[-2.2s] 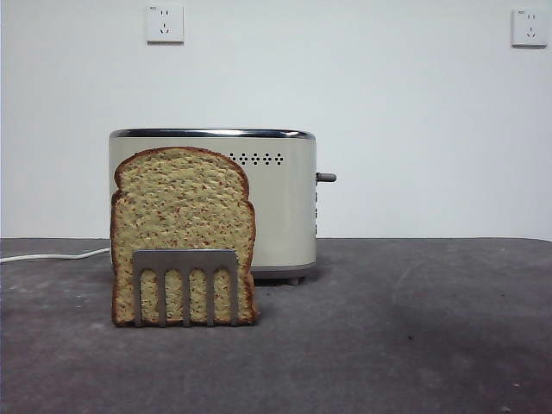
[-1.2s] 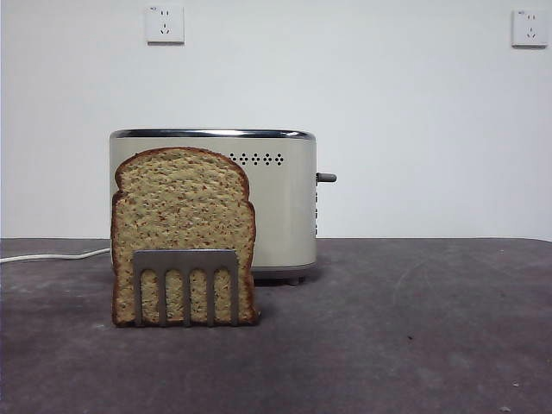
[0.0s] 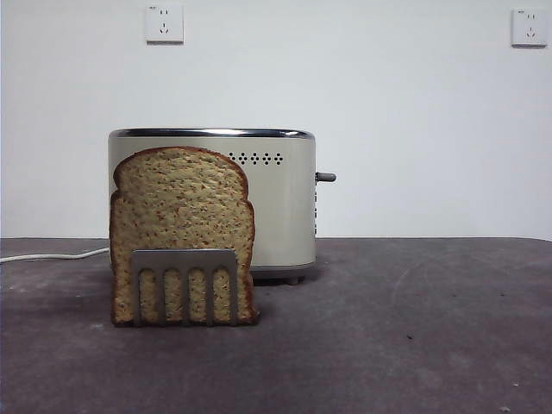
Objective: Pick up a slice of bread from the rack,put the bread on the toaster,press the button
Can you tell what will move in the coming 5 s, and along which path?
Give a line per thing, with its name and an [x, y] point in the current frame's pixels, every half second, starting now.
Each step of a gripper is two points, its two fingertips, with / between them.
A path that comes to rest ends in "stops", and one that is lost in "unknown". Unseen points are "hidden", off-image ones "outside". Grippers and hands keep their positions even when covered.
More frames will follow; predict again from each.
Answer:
slice of bread: [184, 238] [184, 238] [183, 229] [187, 145] [196, 40] [200, 71] [203, 102] [203, 122] [202, 147] stops
left gripper: outside [175, 160]/[186, 152] [181, 175]/[187, 166] [182, 164]/[185, 160] outside [197, 35]/[199, 32] [203, 76]/[200, 73] [212, 54]/[193, 53] [212, 13]/[188, 14] outside outside
right gripper: outside outside outside outside outside outside outside outside [404, 50]/[406, 53] [358, 105]/[361, 108] [326, 149]/[329, 151]

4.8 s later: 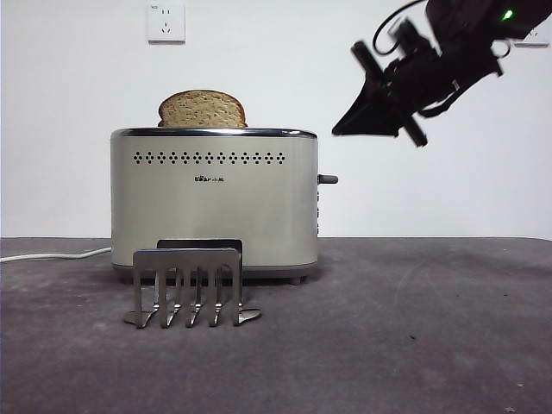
slice of bread: [202, 147] [202, 153] [202, 171] [201, 175] [201, 176] [201, 178] [201, 168] [201, 149] [201, 144] stops
gray toaster lever: [327, 179] [328, 185] [327, 202] [327, 206] [328, 208] [329, 210] [328, 200] [328, 182] [328, 178] stops
right gripper: [332, 131]/[335, 134] [319, 177]/[321, 179] [321, 195]/[324, 196] [319, 199]/[322, 200] [320, 201]/[322, 202] [321, 203]/[324, 204] outside outside outside outside outside

